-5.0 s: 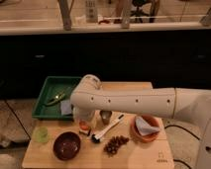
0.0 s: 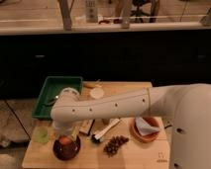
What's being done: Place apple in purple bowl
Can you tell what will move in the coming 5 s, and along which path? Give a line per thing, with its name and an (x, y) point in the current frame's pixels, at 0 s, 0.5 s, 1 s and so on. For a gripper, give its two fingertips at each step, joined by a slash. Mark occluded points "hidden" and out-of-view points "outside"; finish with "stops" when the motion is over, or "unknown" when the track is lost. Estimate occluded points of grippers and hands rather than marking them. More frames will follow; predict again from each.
robot's right gripper: (65, 141)/(56, 140) (66, 141)/(55, 140) (67, 140)/(56, 139) (67, 140)/(58, 139) (68, 140)/(57, 139) (69, 140)/(55, 139) (69, 140)/(56, 139) (69, 140)/(58, 138) (68, 139)/(62, 138) (71, 141)/(58, 139) (78, 141)/(51, 138)

